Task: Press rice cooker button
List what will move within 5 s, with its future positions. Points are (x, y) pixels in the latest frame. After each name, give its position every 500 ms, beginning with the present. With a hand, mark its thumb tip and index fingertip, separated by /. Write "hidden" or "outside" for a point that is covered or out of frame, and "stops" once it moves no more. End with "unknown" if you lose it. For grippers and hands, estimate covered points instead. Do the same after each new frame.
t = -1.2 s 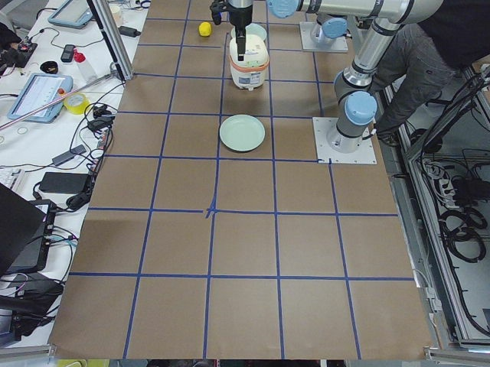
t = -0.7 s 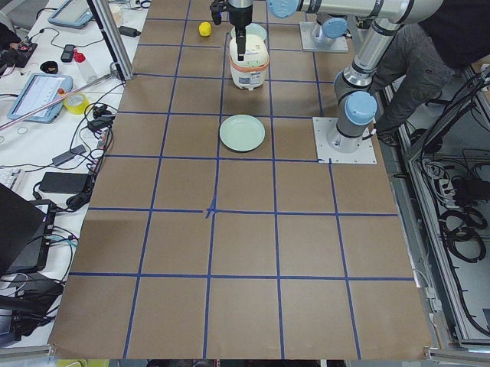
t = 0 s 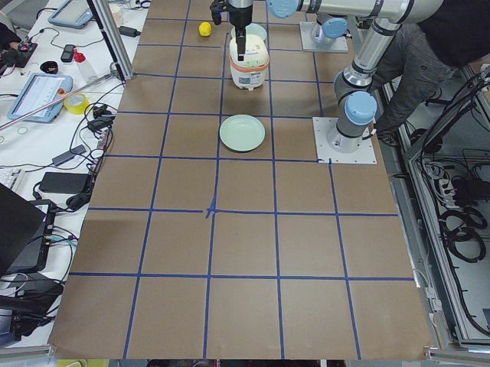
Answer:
human hand on the left: outside outside (460, 34)/(455, 39) (443, 59)/(438, 62) (411, 105)/(407, 106) outside outside outside outside outside outside

